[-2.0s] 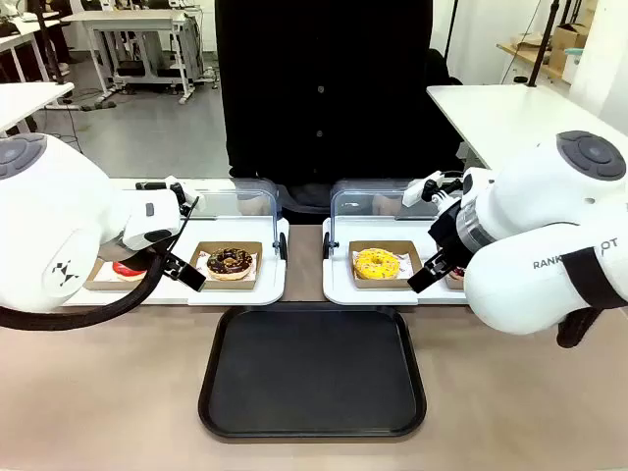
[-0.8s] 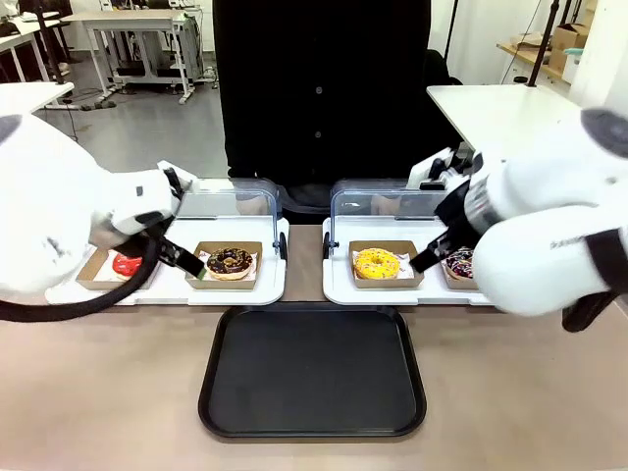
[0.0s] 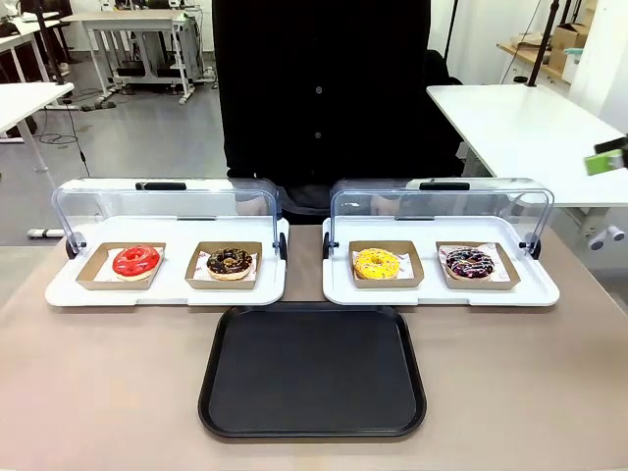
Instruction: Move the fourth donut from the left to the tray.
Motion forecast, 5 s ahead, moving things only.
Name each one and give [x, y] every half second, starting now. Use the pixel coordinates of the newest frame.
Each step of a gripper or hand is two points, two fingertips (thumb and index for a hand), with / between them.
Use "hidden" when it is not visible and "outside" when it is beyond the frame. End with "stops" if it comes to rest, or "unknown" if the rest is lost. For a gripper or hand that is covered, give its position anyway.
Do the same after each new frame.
hand on the left: [262, 213]/[252, 222] [262, 213]/[252, 222] [262, 213]/[252, 222] [262, 213]/[252, 222] [262, 213]/[252, 222] [262, 213]/[252, 222] [262, 213]/[252, 222] [262, 213]/[252, 222] [259, 213]/[249, 222] [245, 213]/[235, 222] [231, 213]/[221, 222]
hand on the right: [374, 213]/[384, 222] [374, 213]/[384, 222] [375, 213]/[384, 222] [375, 213]/[385, 222] [375, 213]/[385, 222] [375, 213]/[385, 222] [380, 205]/[390, 214] [390, 191]/[399, 202] [404, 179]/[413, 192] [440, 172]/[447, 190] [475, 165]/[481, 187]
robot's left gripper: outside/[2, 183] outside [4, 208]/[20, 194] stops
robot's right gripper: [593, 156]/[584, 167] outside outside [626, 171]/outside stops

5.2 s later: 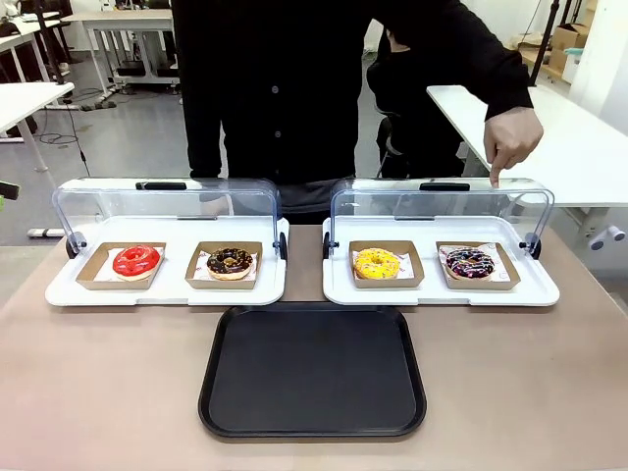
hand on the left: [226, 213]/[216, 222] [218, 213]/[209, 222] [231, 215]/[221, 224] [259, 213]/[249, 222] stops
robot's right gripper: outside outside outside [566, 193]/[570, 213] [537, 225]/[544, 258] [520, 243]/[532, 280] [521, 242]/[532, 279] [515, 245]/[523, 283] [508, 251]/[519, 289] [503, 259]/[515, 296] [500, 263]/[509, 291]

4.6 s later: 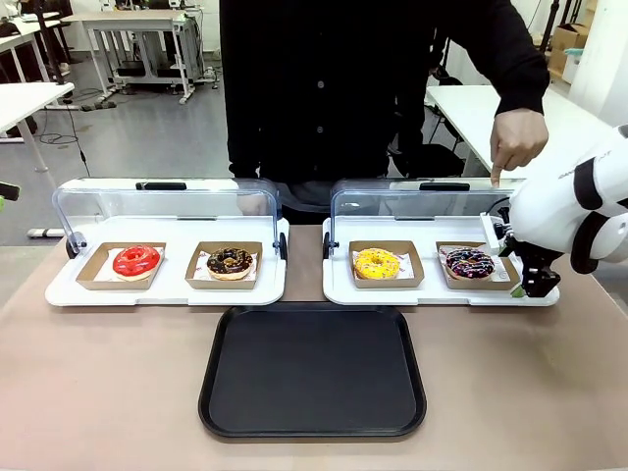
chocolate donut with white drizzle in a cardboard box: [476, 265] [476, 265] [474, 265] [472, 262] [472, 261] [470, 256] [455, 253] [435, 252] [410, 252] [385, 252] [347, 287]
hand on the right: [493, 162]/[495, 186] [493, 162]/[495, 186] [493, 162]/[495, 186] [493, 162]/[495, 186] [457, 149]/[460, 161] [391, 198]/[400, 207] [376, 212]/[386, 220] stops
robot's right gripper: [502, 259]/[515, 296] [500, 267]/[507, 289] [501, 283]/[502, 286] [503, 285]/[504, 286] [503, 285]/[504, 285] [502, 281]/[502, 282] [494, 275]/[494, 276] [462, 279]/[462, 280] [459, 282]/[459, 283] [430, 283]/[430, 284] [364, 320]/[364, 321]

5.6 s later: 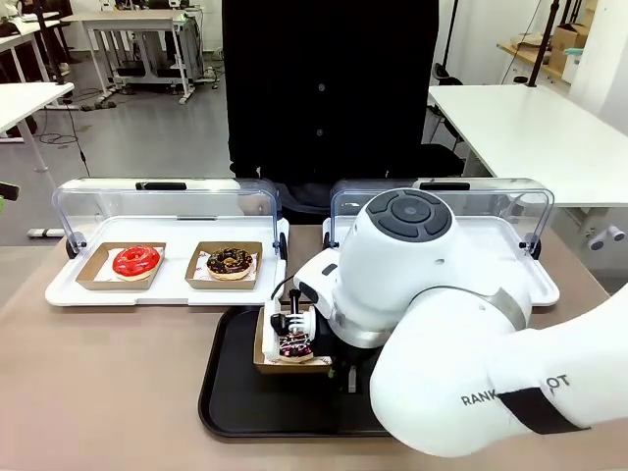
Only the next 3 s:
robot's right gripper: [332, 374]/[332, 375] [329, 380]/[329, 381] [331, 386]/[331, 387] [331, 376]/[332, 398] [326, 359]/[327, 386] [334, 301]/[335, 357] [341, 297]/[343, 355]

